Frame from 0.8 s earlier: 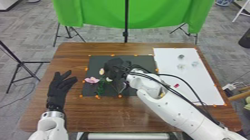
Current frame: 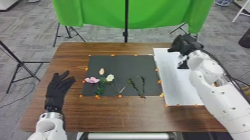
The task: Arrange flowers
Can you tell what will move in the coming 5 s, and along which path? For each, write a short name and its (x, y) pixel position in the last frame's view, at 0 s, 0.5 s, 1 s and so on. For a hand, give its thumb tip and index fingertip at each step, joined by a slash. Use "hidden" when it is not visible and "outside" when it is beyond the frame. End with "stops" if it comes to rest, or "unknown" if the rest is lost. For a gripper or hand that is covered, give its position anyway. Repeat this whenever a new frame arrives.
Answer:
right hand: (168, 51)/(173, 45) (176, 63)/(179, 59) (171, 62)/(173, 60) (143, 64)/(144, 61) (124, 72)/(125, 68) (119, 78)/(121, 74) (124, 73)/(128, 67) (159, 52)/(165, 45) (185, 61)/(192, 57) (170, 63)/(174, 60) (143, 67)/(144, 64)

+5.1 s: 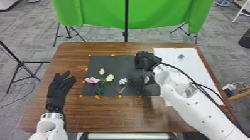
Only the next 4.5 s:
dark grey flower head: (181, 57) (181, 57) (181, 57) (181, 57) hidden hidden hidden (146, 79) stops
right hand: (136, 68)/(136, 65) (130, 78)/(134, 73) (150, 71)/(154, 66) (171, 64)/(174, 60) (176, 60)/(179, 57) (169, 64)/(171, 61) (160, 70)/(163, 66) (151, 76)/(154, 72) (157, 75)/(160, 69) (174, 70)/(175, 60)

